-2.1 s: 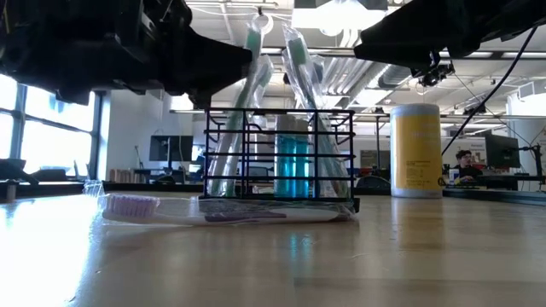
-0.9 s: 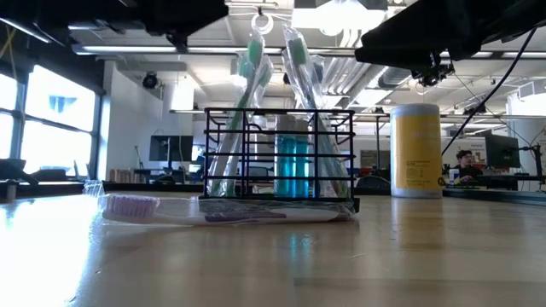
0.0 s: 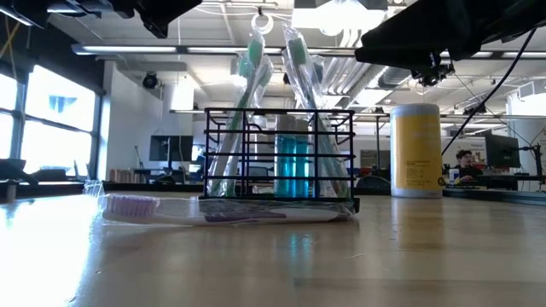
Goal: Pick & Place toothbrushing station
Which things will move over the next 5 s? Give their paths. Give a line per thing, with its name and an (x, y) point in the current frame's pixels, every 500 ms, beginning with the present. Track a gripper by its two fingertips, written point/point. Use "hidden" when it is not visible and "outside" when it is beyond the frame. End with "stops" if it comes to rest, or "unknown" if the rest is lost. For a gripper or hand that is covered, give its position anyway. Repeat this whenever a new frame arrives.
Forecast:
robot's left gripper: outside (202, 4)/outside outside (200, 39)/(168, 10) (203, 57)/(172, 28) (202, 59)/(173, 26) (202, 60)/(173, 26) (202, 71)/(175, 38) (206, 76)/(179, 44) stops
robot's right gripper: (361, 45)/(356, 58) (372, 20)/(368, 31) outside (344, 9)/(349, 14) (346, 68)/(351, 73) (346, 145)/(352, 147) (326, 171)/(330, 171) (320, 170)/(324, 170) (323, 172)/(327, 171) (322, 176)/(326, 175) (321, 194)/(325, 192)

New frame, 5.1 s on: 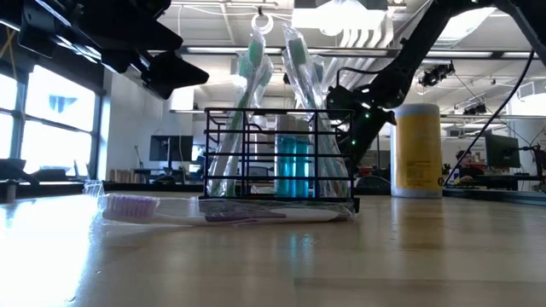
wrapped green toothbrush: hidden hidden hidden (335, 151) (348, 105) (369, 68) (401, 39) (435, 11) (450, 2) hidden hidden
robot's left gripper: (206, 76)/(178, 46) (206, 76)/(178, 46) (205, 77)/(178, 47) (205, 77)/(178, 47) (205, 77)/(178, 47) (202, 85)/(174, 56) (200, 88)/(171, 61) (200, 88)/(171, 60) (200, 88)/(172, 60) (191, 86)/(156, 48) (178, 104)/(153, 57)
robot's right gripper: (321, 195)/(325, 192) (335, 199)/(335, 199) (342, 191)/(342, 190) (345, 160)/(345, 160) (362, 108)/(363, 108) (392, 71)/(392, 71) (414, 55)/(415, 55) (439, 21)/(439, 21) outside outside outside

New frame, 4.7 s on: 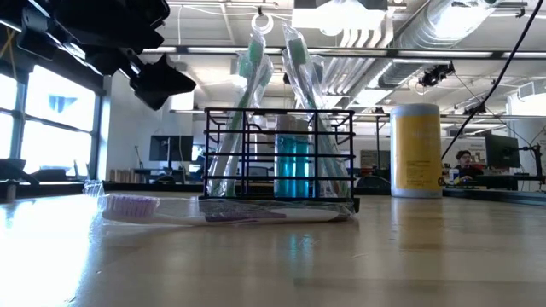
wrapped green toothbrush: hidden hidden hidden hidden hidden hidden hidden hidden (424, 3) (433, 3) (406, 3)
robot's left gripper: (191, 85)/(157, 45) (152, 108)/(117, 51) outside outside outside outside outside outside outside outside outside
robot's right gripper: outside outside outside outside outside outside outside outside outside outside outside/(383, 7)

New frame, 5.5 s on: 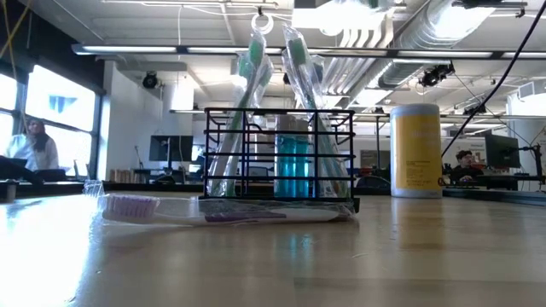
wrapped green toothbrush: (369, 3) (312, 13) (256, 23) (237, 38) (243, 56) (235, 87) (230, 105) (229, 115) stops
robot's left gripper: outside outside outside (246, 0)/(246, 0) (257, 10)/(257, 10) (246, 47)/(246, 47) (237, 78)/(238, 78) (237, 83)/(238, 82) (237, 81)/(238, 80) (234, 81)/(242, 77) (242, 65)/(249, 59)
robot's right gripper: outside outside outside outside outside outside outside outside outside/(408, 2) stops

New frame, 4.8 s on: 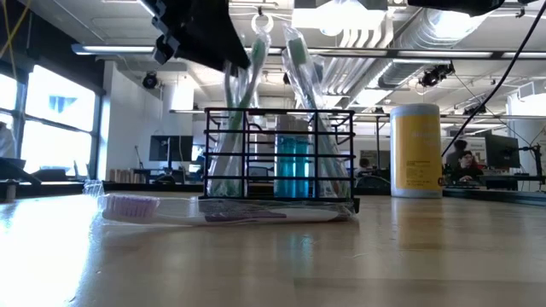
robot's left gripper: (240, 74)/(247, 68) (237, 59)/(244, 54) (227, 46)/(232, 41) (201, 15)/(205, 8) outside outside outside outside outside outside outside
robot's right gripper: outside/(408, 2) outside/(409, 2) outside/(409, 2) outside/(409, 7) outside/(407, 9) (409, 1)/(395, 16) outside/(391, 19) (409, 1)/(392, 20) (410, 3)/(391, 21) (414, 4)/(393, 22) (418, 6)/(394, 24)

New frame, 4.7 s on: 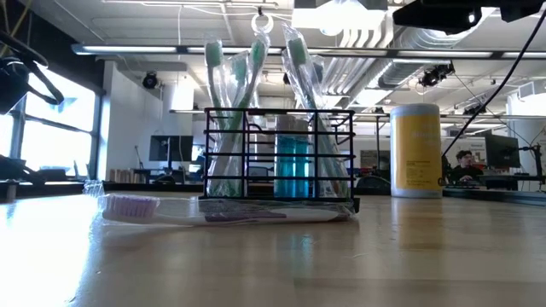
robot's left gripper: outside outside outside outside outside outside (24, 61)/(24, 60) outside outside outside outside
robot's right gripper: (417, 2)/(394, 22) (418, 7)/(394, 25) (422, 5)/(396, 24) (422, 6)/(396, 25) (422, 6)/(396, 26) (423, 10)/(396, 28) (422, 5)/(396, 25) outside/(401, 9) outside outside outside

